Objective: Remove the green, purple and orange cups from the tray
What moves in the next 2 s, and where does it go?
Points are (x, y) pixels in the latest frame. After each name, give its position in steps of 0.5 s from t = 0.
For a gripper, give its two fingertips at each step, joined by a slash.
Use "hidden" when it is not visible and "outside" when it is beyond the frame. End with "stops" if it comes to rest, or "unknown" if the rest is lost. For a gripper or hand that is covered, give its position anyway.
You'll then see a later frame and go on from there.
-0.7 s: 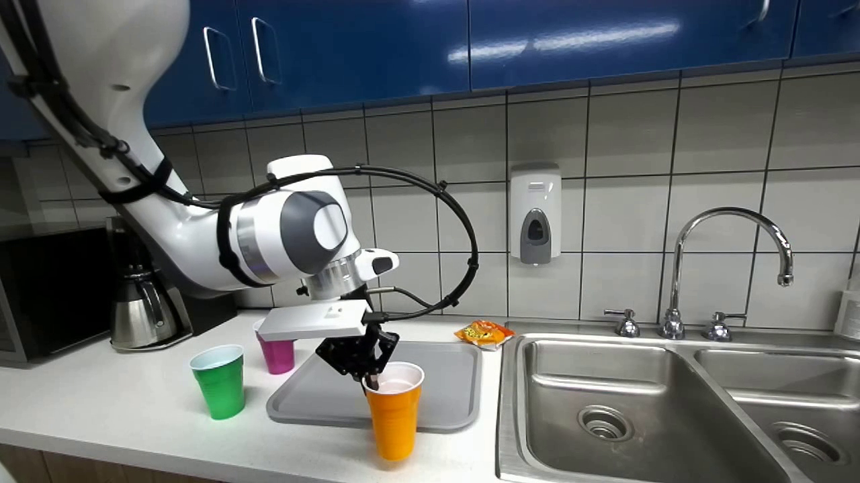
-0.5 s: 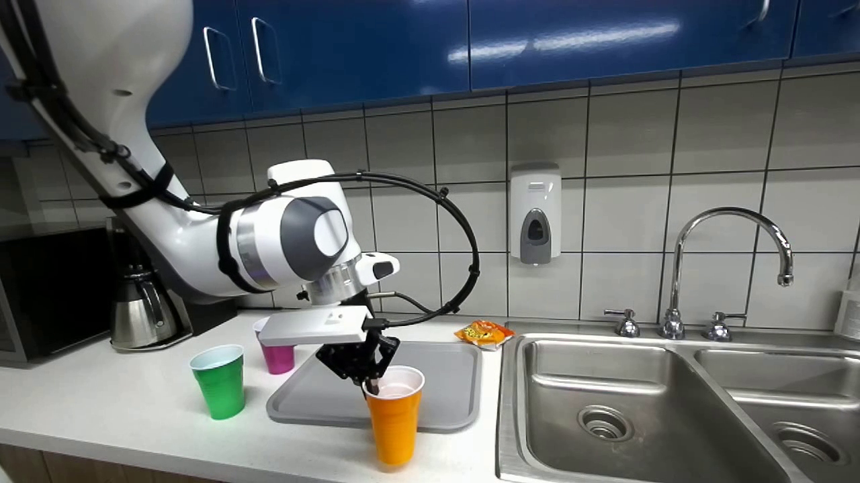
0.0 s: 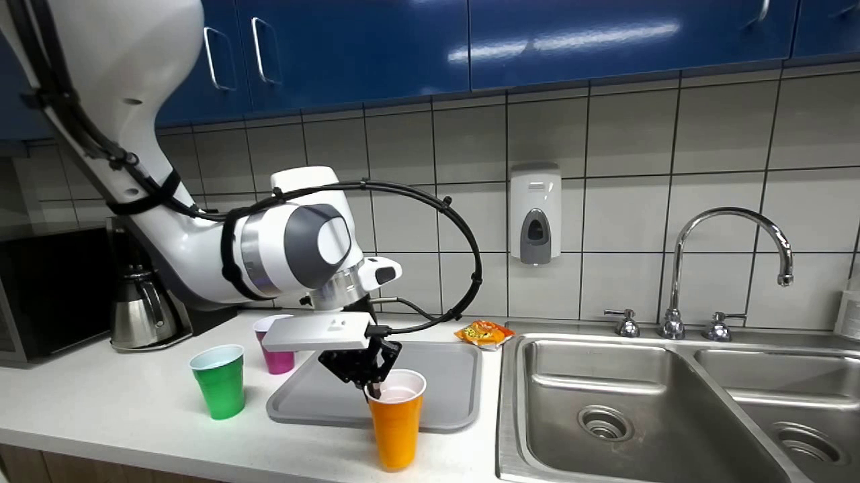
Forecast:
gripper: (375, 399)/(373, 399) (387, 401)/(360, 402) (398, 393)/(347, 396) (398, 379)/(348, 381) (396, 354)/(347, 357)

